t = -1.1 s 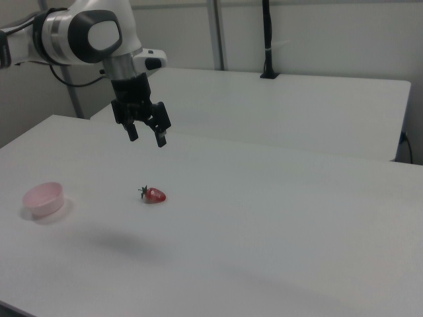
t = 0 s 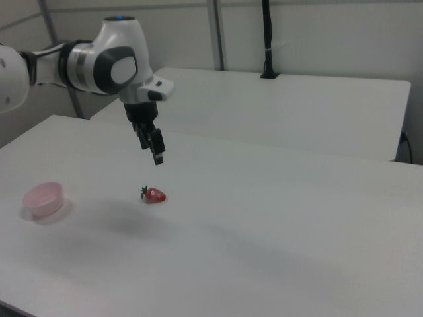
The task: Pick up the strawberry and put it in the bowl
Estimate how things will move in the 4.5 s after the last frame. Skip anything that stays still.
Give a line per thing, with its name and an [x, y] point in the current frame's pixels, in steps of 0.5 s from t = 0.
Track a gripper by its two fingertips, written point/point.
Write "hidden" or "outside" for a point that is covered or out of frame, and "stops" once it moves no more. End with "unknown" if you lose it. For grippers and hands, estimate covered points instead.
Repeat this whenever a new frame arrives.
red strawberry: [153, 195] [153, 194] [153, 193] [137, 180] [112, 159] [69, 165] [46, 182] [48, 201] stops
gripper: [160, 163]/[148, 149] [153, 194]/[150, 179] [155, 201]/[153, 192] [157, 192]/[155, 186] [125, 165]/[121, 159] [69, 163]/[64, 159] [50, 183]/[44, 179] [50, 185]/[35, 178] [90, 153]/[69, 147] [156, 146]/[130, 141]

